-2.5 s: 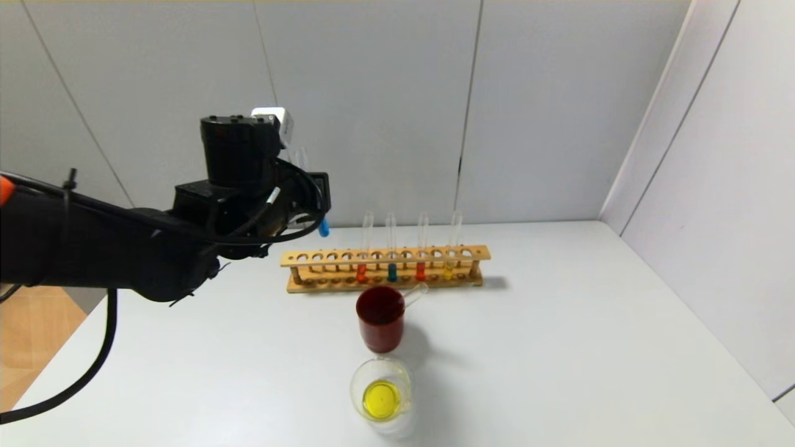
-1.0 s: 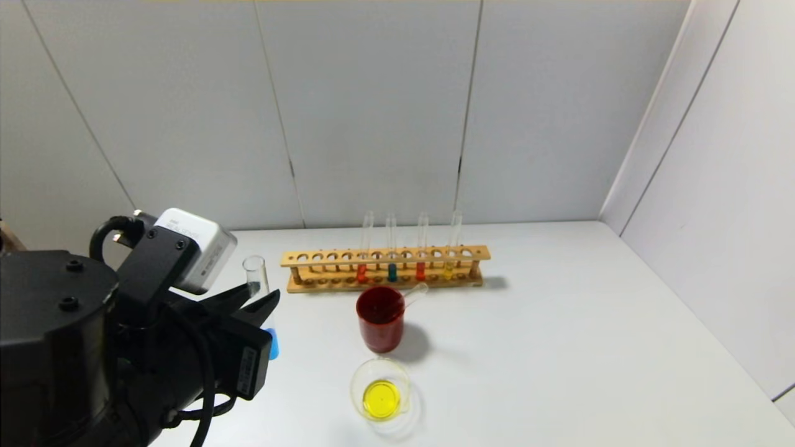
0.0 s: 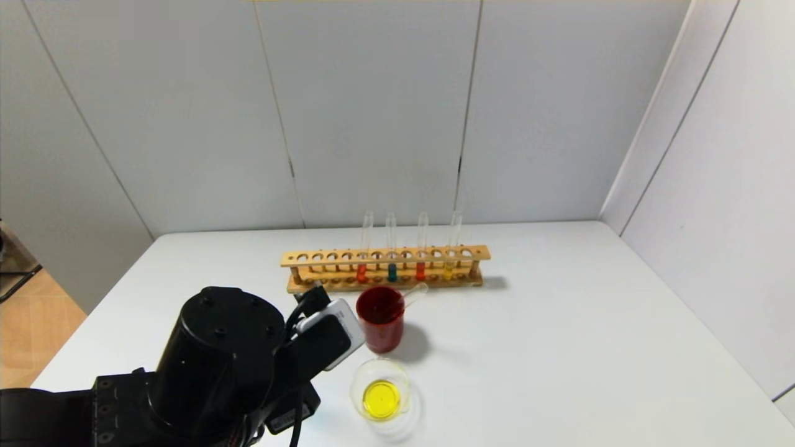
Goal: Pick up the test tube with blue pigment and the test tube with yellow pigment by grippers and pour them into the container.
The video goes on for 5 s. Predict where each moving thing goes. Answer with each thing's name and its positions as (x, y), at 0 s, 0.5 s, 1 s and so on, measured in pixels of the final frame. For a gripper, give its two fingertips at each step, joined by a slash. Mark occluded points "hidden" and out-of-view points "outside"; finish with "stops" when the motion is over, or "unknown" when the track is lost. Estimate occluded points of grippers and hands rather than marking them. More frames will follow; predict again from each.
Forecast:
test tube with blue pigment: (287, 354) (291, 356) (297, 350) (305, 341) (316, 334) (319, 331) (317, 328) (322, 329) (328, 331) (333, 334) (337, 337)
robot's left gripper: (304, 328)/(310, 338) (318, 340)/(321, 351) (322, 345)/(324, 356) (326, 335)/(326, 346) (329, 332)/(328, 343) (331, 328)/(328, 338) (325, 321)/(322, 331) (333, 323)/(330, 332) (339, 325)/(335, 335) (343, 331)/(339, 340) (347, 337)/(343, 346)

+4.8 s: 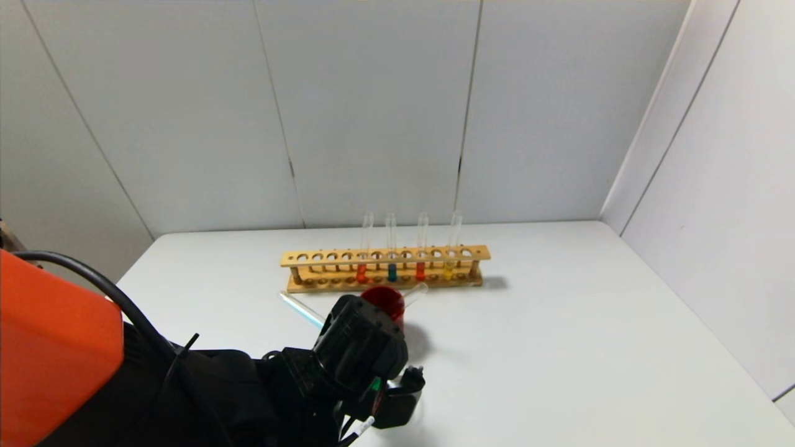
test tube with blue pigment: (335, 337) (340, 338) (341, 338) (341, 335) (340, 331) (340, 329) (341, 329) (342, 328) (343, 328) (342, 322) (338, 312)
robot's left gripper: (346, 334)/(342, 344) (349, 338)/(345, 347) (353, 339)/(348, 348) (353, 337)/(348, 346) (351, 331)/(346, 339) (351, 332)/(346, 340) (354, 332)/(348, 340) (354, 335)/(348, 343) (355, 335)/(349, 343) (355, 338)/(348, 345) (373, 327)/(367, 335)

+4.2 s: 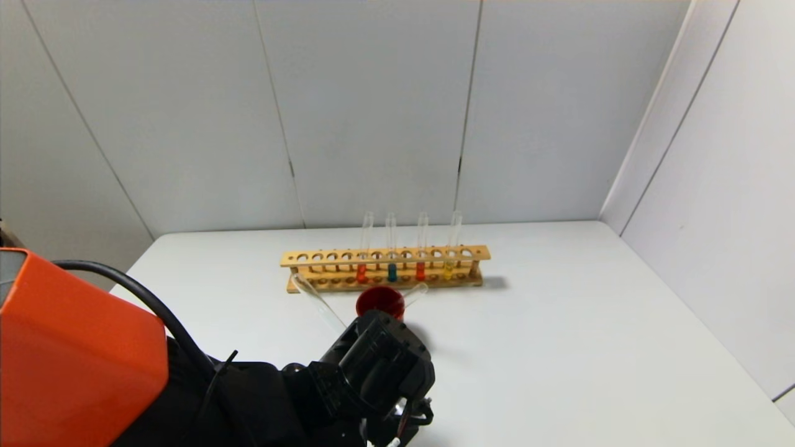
test tube with blue pigment: (344, 328) (341, 318) (337, 308) (329, 303) (339, 290) (358, 269) (367, 260) (373, 269) (374, 280) (373, 286) (374, 290)
robot's left gripper: (354, 337)/(348, 344) (357, 336)/(351, 344) (367, 320)/(362, 329) (316, 311)/(316, 321) (351, 289)/(359, 296) (350, 248)/(361, 252) (367, 237)/(377, 239) (375, 248)/(385, 250) (375, 261)/(385, 262) (373, 267)/(382, 268) (374, 271)/(385, 273)

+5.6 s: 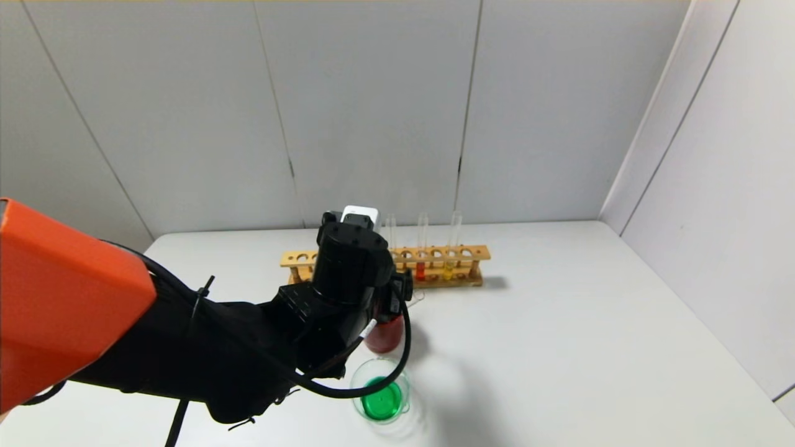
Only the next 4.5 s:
robot's left gripper: (355, 267)/(407, 275) (314, 220)/(384, 230) (111, 183)/(215, 188) outside outside outside outside stops

